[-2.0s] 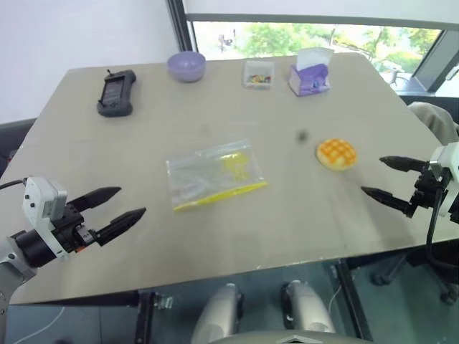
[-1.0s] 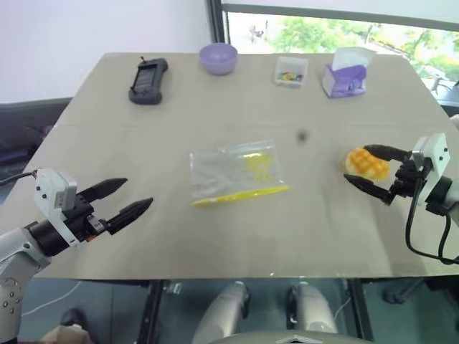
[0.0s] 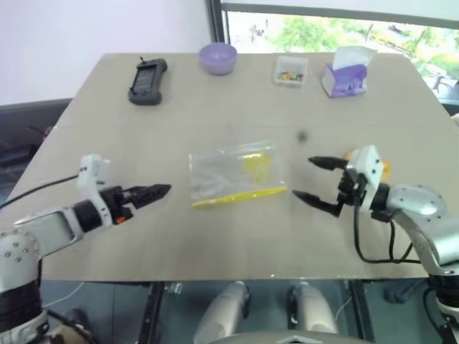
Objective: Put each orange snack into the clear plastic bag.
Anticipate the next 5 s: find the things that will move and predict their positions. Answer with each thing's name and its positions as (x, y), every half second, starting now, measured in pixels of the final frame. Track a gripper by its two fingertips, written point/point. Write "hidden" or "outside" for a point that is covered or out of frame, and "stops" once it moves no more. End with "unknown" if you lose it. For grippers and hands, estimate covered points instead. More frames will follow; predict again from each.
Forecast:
clear plastic zip bag: (237, 173) (238, 173) (252, 170) (261, 167) (265, 166) (261, 134) (252, 130) (244, 138) (231, 148) (218, 148) (233, 149)
round orange waffle bun: (367, 164) (364, 164) (362, 162) (361, 162) (363, 162) (364, 163) (358, 161) (353, 158) (349, 156) stops
left gripper: (167, 186)/(171, 186) (198, 174)/(201, 178) (223, 168)/(215, 187) (241, 166)/(235, 184) (252, 163)/(246, 178) (256, 127)/(254, 130) (251, 118)/(249, 121) (232, 131)/(231, 135) (207, 148)/(209, 150) (180, 172)/(188, 182) (205, 162)/(217, 179)
right gripper: (308, 159)/(292, 191) (304, 165)/(290, 198) (319, 170)/(302, 202) (332, 176)/(312, 207) (336, 168)/(316, 200) (293, 147)/(279, 178) (288, 139)/(278, 156) (284, 138)/(279, 147) (278, 139)/(277, 143) (263, 134)/(262, 137) (275, 126)/(273, 130)

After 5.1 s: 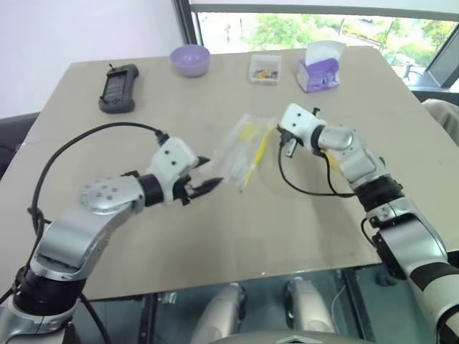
clear plastic zip bag: (237, 149) (238, 145) (238, 141) (244, 132) (252, 133) (253, 134) (254, 136) (255, 137) (256, 137) (257, 140) (254, 138)
left gripper: (211, 159)/(224, 178) (234, 163)/(252, 187) (236, 157)/(249, 176) (227, 155)/(230, 158) (221, 138)/(224, 142) (221, 142)/(224, 145) (222, 144)/(225, 148) (224, 142)/(228, 146) (226, 142)/(230, 146) (228, 144)/(232, 147) (222, 144)/(226, 148)
right gripper: (278, 125)/(276, 128) (273, 119)/(272, 123) (273, 116)/(272, 120) (279, 116)/(277, 120) (289, 133)/(284, 143) (281, 131)/(278, 137) (273, 128)/(269, 134) (261, 123)/(253, 140) (261, 121)/(254, 138) (265, 124)/(259, 140) (278, 129)/(273, 140)

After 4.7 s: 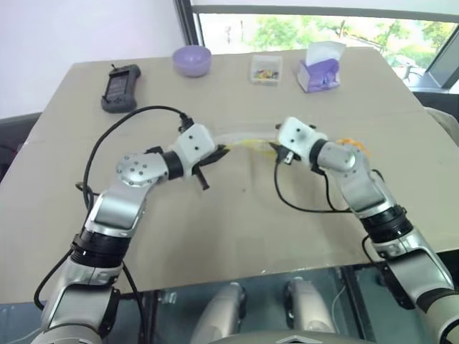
clear plastic zip bag: (255, 141) (253, 135) (252, 133) (255, 140) (252, 137) (249, 134) (247, 131) (247, 129) (248, 128) (251, 128) (252, 131)
round orange waffle bun: (346, 154) hidden (346, 154) (346, 154) (346, 154) (345, 154) (345, 154) (343, 154) (345, 153) (340, 150) (313, 144)
left gripper: (226, 146)/(229, 150) (220, 143)/(224, 147) (218, 141)/(222, 144) (226, 148)/(229, 152) (225, 148)/(229, 152) (224, 148)/(228, 151) (222, 147)/(225, 150) (215, 143)/(218, 146) (215, 139)/(219, 143) (217, 139)/(221, 142) (225, 144)/(228, 147)
right gripper: (275, 127)/(268, 143) (279, 130)/(275, 138) (268, 138)/(265, 142) (263, 137)/(260, 140) (266, 130)/(261, 143) (270, 123)/(262, 146) (277, 117)/(266, 148) (329, 132)/(305, 151) (349, 142)/(330, 154) (347, 145)/(334, 154) (320, 140)/(309, 149)

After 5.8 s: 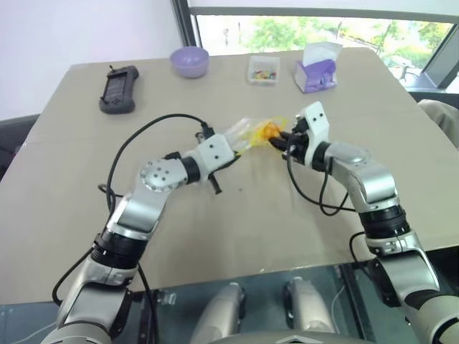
clear plastic zip bag: (252, 135) (244, 140) (250, 141) (257, 139) (258, 140) (264, 135) (271, 135) (271, 151) (270, 159) stops
round orange waffle bun: (271, 133) (263, 137) (264, 139) (264, 140) (262, 140) (269, 135) (282, 135) (285, 152) (285, 161) (285, 164) hidden
left gripper: (237, 153)/(240, 156) (246, 159)/(249, 163) (239, 154)/(242, 157) (231, 143)/(235, 146) (226, 138)/(231, 141) (228, 134)/(233, 137) (234, 140)/(238, 142) (238, 161)/(242, 164) (242, 165)/(245, 169) stops
right gripper: (276, 132)/(268, 140) (275, 140)/(268, 147) (281, 137)/(273, 149) (288, 132)/(277, 148) (297, 134)/(288, 154) (301, 127)/(296, 140) (312, 128)/(312, 132) (305, 154)/(302, 165) (280, 145)/(274, 168) (253, 156)/(251, 169) (249, 162)/(248, 167)

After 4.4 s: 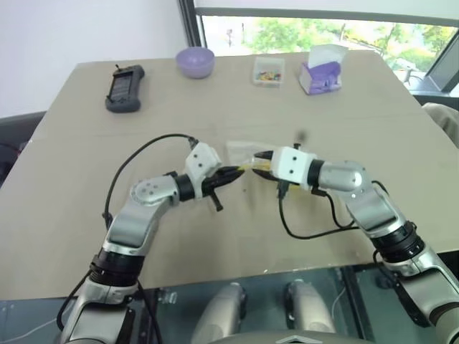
clear plastic zip bag: (270, 162) (271, 162) (272, 160) (285, 158) (305, 149) (284, 148) (275, 147) (275, 150) (272, 151) (270, 150) (274, 155)
round orange waffle bun: (285, 164) hidden (287, 162) (301, 154) (321, 147) (300, 150) (292, 152) stops
left gripper: (241, 167)/(245, 171) (240, 166)/(245, 170) (241, 166)/(245, 168) (229, 163)/(232, 165) (227, 157)/(229, 159) (236, 148)/(243, 162) (242, 140)/(249, 158) (234, 132)/(239, 150) (246, 143)/(250, 161) (250, 145)/(253, 150) (253, 157)/(257, 162)
right gripper: (254, 155)/(252, 170) (248, 162)/(247, 167) (252, 161)/(251, 166) (308, 158)/(307, 163) (322, 152)/(320, 156) (295, 152)/(293, 157) (283, 157)/(281, 162) (283, 156)/(283, 161) (281, 155)/(280, 160) (283, 154)/(281, 159) (289, 156)/(288, 161)

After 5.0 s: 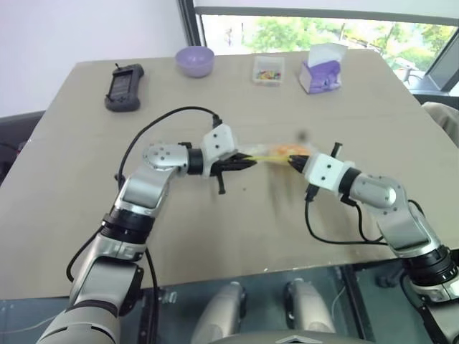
clear plastic zip bag: (274, 155) (278, 154) (311, 158) (290, 150) (264, 146) (264, 146) (265, 148) stops
round orange waffle bun: (291, 154) (292, 153) (321, 152) (307, 148) (283, 148) (281, 149) stops
left gripper: (253, 157)/(257, 162) (256, 158)/(260, 163) (242, 155)/(245, 158) (241, 147)/(245, 156) (244, 141)/(248, 157) (243, 147)/(247, 158) (243, 150)/(247, 156) stops
right gripper: (289, 156)/(288, 161) (298, 154)/(297, 159) (340, 154)/(339, 158) (316, 154)/(314, 158) (285, 152)/(283, 157) (282, 149)/(279, 156) (280, 149)/(277, 158) (284, 154)/(281, 164) (285, 157)/(282, 167) stops

